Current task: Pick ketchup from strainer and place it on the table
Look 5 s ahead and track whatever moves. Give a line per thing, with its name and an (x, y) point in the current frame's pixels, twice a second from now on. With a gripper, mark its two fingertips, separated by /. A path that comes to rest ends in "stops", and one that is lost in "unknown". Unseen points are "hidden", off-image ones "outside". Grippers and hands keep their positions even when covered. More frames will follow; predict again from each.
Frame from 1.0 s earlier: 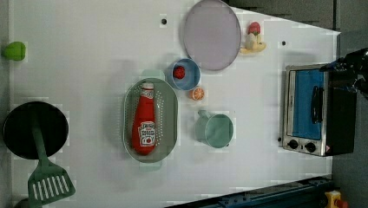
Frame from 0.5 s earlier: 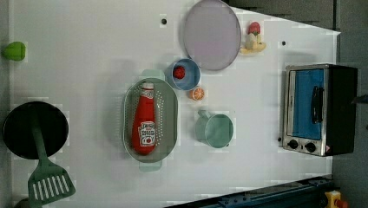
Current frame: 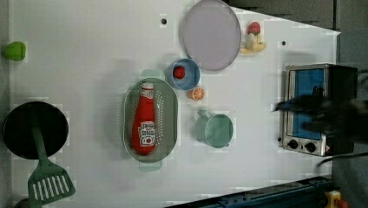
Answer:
red ketchup bottle: (145, 121) (145, 121) (145, 121) (145, 121) (145, 121) (145, 121) (145, 120) (160, 117) (180, 109) (217, 98) (262, 85)
black robot gripper: (272, 109)/(301, 126) (188, 156)/(219, 160) (152, 158)/(180, 161) (140, 149)/(166, 150) (133, 149)/(158, 149) (130, 140)/(154, 140) (134, 136)/(155, 136) (147, 134)/(169, 136) (161, 127)/(187, 131) (198, 112)/(223, 119) (244, 95)/(268, 103)

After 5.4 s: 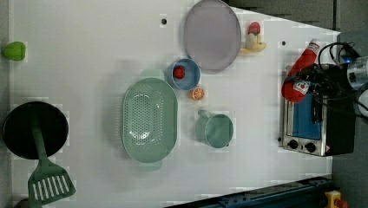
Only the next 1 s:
red ketchup bottle: (301, 73) (268, 87) (244, 98)
black robot gripper: (286, 80)/(308, 88) (254, 94)/(272, 102) (234, 102)/(249, 108)

